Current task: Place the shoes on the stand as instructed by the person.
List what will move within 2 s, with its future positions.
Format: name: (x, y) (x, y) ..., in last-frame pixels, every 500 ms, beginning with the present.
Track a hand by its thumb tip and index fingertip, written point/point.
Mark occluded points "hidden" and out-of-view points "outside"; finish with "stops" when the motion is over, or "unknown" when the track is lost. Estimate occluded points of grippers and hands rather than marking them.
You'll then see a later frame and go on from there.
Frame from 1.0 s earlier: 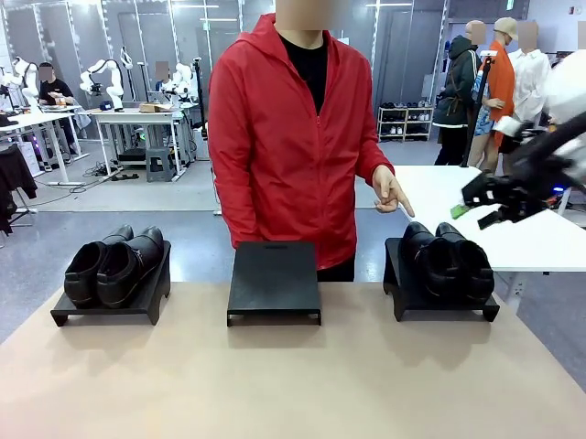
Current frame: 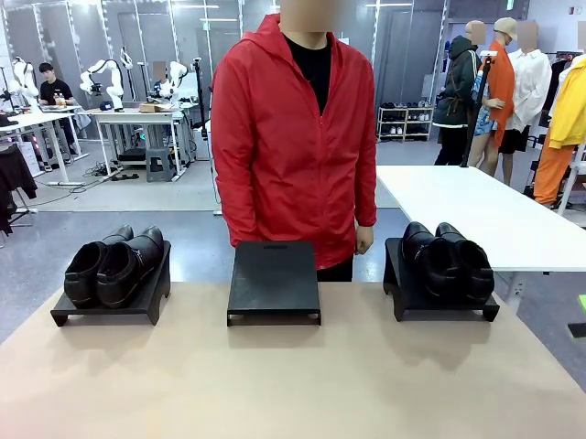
person's hand: (359, 249)/(361, 252) (357, 257)/(361, 260) (364, 260)/(367, 262) (369, 255)/(373, 257) (371, 252)/(375, 254)

